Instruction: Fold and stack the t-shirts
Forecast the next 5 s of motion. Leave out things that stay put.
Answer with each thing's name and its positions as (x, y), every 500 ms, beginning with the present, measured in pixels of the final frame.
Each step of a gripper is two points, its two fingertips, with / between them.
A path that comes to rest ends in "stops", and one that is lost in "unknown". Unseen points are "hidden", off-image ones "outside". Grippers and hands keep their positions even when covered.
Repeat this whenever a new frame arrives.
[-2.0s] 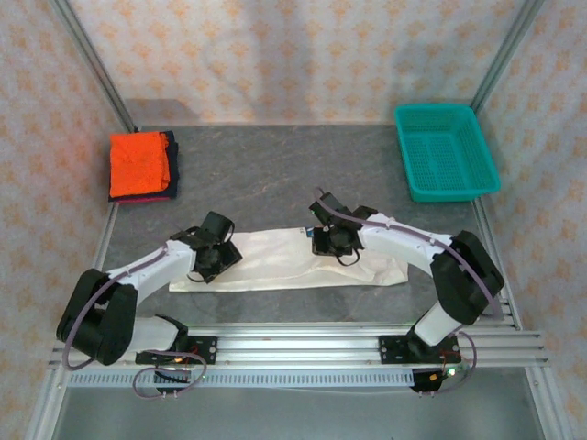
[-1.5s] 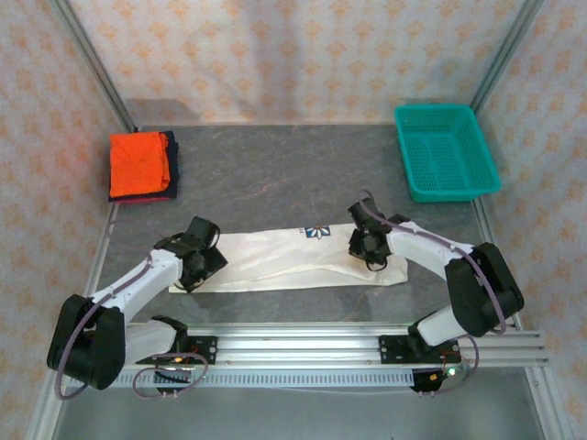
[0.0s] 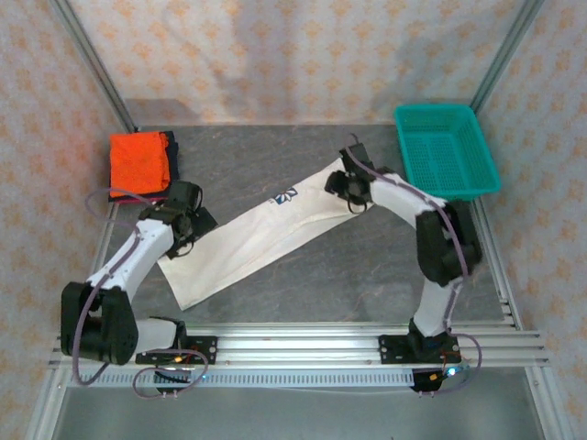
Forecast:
white t-shirt with blue flower print: (266, 234) (266, 234) (262, 220) (268, 208) (268, 208) (275, 209) (290, 211) (303, 209) stops
robot's left gripper: (179, 241)/(207, 221) (181, 231)/(209, 213) (179, 236)/(207, 218) (177, 242)/(208, 227) (195, 249)/(212, 244) (217, 263)/(219, 262) (251, 276)/(254, 275) (288, 273)/(294, 272) (265, 281)/(287, 276) (270, 283)/(287, 277) (269, 285)/(285, 279)
robot's right gripper: (328, 188)/(344, 192) (332, 206)/(340, 210) (328, 179)/(332, 181) (312, 152)/(324, 156) (322, 139)/(344, 145) (336, 151)/(359, 156) (349, 167)/(378, 173) (349, 201)/(374, 210) (321, 264)/(343, 272) (319, 285)/(329, 292) (322, 290)/(322, 290)

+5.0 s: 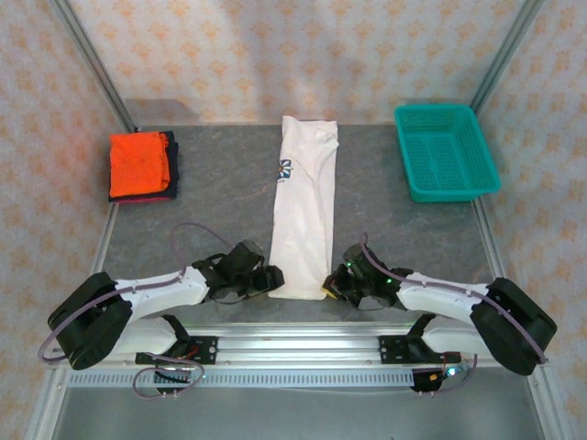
white t-shirt with blue flower print: (305, 209) (305, 209) (305, 209) (306, 210) (308, 212) (308, 196) (308, 189) (310, 186) stops
robot's left gripper: (269, 285)/(285, 279) (271, 286)/(282, 282) (275, 289)/(281, 287) (278, 287)/(278, 287) (281, 291)/(281, 291) (280, 241)/(280, 241) (282, 211)/(282, 211) (284, 202)/(284, 202) (286, 190)/(286, 190) (286, 191)/(286, 191) (270, 193)/(297, 184)
robot's right gripper: (322, 290)/(322, 290) (322, 290)/(322, 290) (322, 292)/(322, 292) (323, 288)/(323, 288) (330, 298)/(330, 298) (332, 247)/(332, 247) (329, 213)/(329, 213) (327, 201)/(327, 201) (328, 191)/(328, 191) (327, 191)/(327, 191) (328, 180)/(341, 187)

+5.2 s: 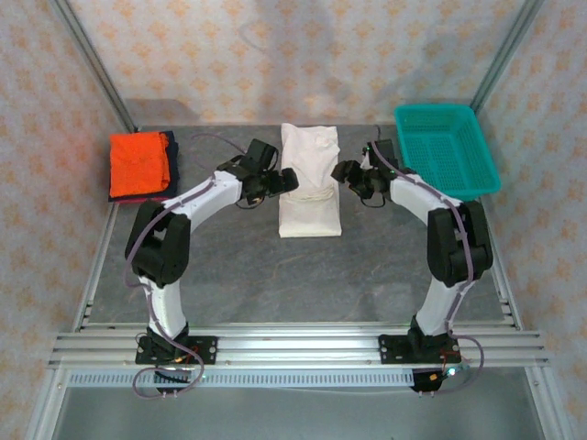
white t-shirt with blue flower print: (310, 182) (310, 182) (311, 198) (315, 214) stops
robot's left gripper: (267, 190)/(295, 180) (286, 211)/(298, 206) (288, 239)/(294, 236) (281, 239)/(298, 233) (251, 230)/(279, 218) (260, 229)/(286, 218) (286, 215)/(296, 211) (292, 212)/(292, 212) (294, 209)/(294, 209) (277, 212)/(300, 204) (252, 200)/(280, 188)
robot's right gripper: (331, 177)/(345, 183) (324, 205)/(329, 207) (330, 238)/(335, 239) (334, 235)/(342, 238) (300, 226)/(307, 229) (314, 198)/(328, 202) (328, 218)/(339, 220) (332, 219)/(332, 219) (337, 220)/(337, 220) (329, 214)/(346, 216) (302, 257)/(314, 233)

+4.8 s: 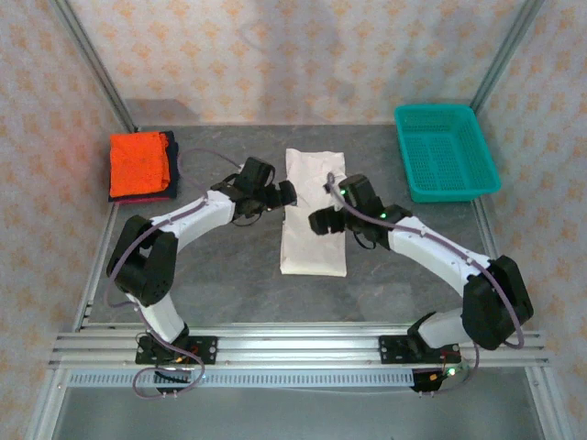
white t-shirt with blue flower print: (315, 214) (315, 214) (315, 214) (315, 214) (315, 213) (318, 224) (323, 232) (322, 233) (321, 232) (319, 230) (318, 225)
robot's left gripper: (265, 201)/(293, 191) (236, 205)/(262, 191) (235, 209)/(262, 195) (236, 210)/(262, 196) (237, 210)/(263, 196) (250, 209)/(273, 193) (282, 203)/(295, 195) (294, 205)/(295, 204) (290, 216)/(292, 215) stops
robot's right gripper: (312, 223)/(333, 210) (303, 283)/(305, 260) (308, 280)/(308, 264) (307, 278)/(307, 266) (310, 267)/(310, 267) (319, 278)/(319, 278) (327, 289)/(327, 289) (325, 286)/(325, 286) (319, 281)/(319, 281) (319, 241)/(319, 241) (315, 212)/(315, 212)

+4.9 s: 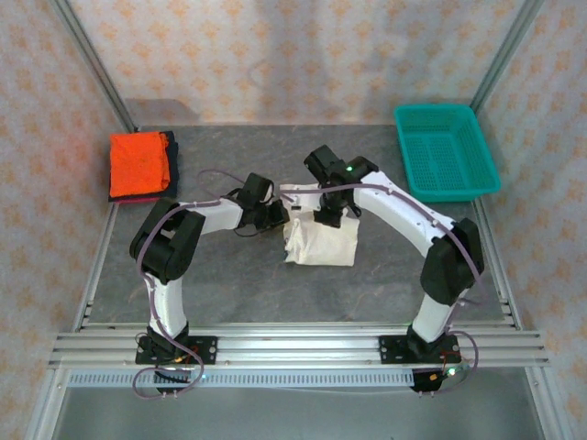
white t-shirt with blue flower print: (318, 225) (316, 221) (315, 217) (315, 213) (313, 210) (309, 213) stops
robot's left gripper: (290, 218)/(291, 217) (289, 218)/(290, 218) (288, 218)/(288, 218) (288, 218)/(288, 218) (288, 218)/(288, 218) (283, 221)/(285, 220) (270, 228)/(281, 222) (252, 222)/(271, 212) (279, 186)/(288, 181) (289, 199)/(293, 197) (289, 201)/(294, 198)
robot's right gripper: (317, 217)/(317, 217) (308, 200)/(308, 200) (304, 190)/(304, 190) (300, 189)/(300, 189) (295, 187)/(295, 186) (293, 197)/(294, 173) (293, 184)/(302, 158) (305, 172)/(324, 162) (293, 216)/(303, 214) (289, 231)/(295, 232) (288, 229)/(302, 227)

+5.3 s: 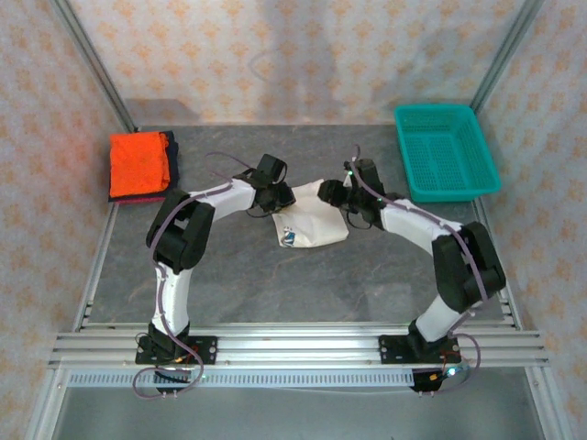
robot's left gripper: (291, 200)/(295, 198) (294, 193)/(308, 187) (273, 190)/(290, 183) (288, 225)/(289, 225) (280, 240)/(280, 240) (274, 229)/(283, 226) (289, 207)/(299, 203) (287, 211)/(297, 208) (286, 215)/(296, 212) (283, 215)/(302, 208) (277, 195)/(301, 185)
robot's right gripper: (318, 193)/(328, 194) (316, 219)/(322, 221) (312, 195)/(326, 197) (306, 189)/(320, 192) (304, 193)/(318, 195) (313, 203)/(326, 206) (322, 184)/(337, 187) (327, 192)/(327, 192) (335, 189)/(335, 189) (331, 194)/(344, 198) (332, 196)/(345, 200)

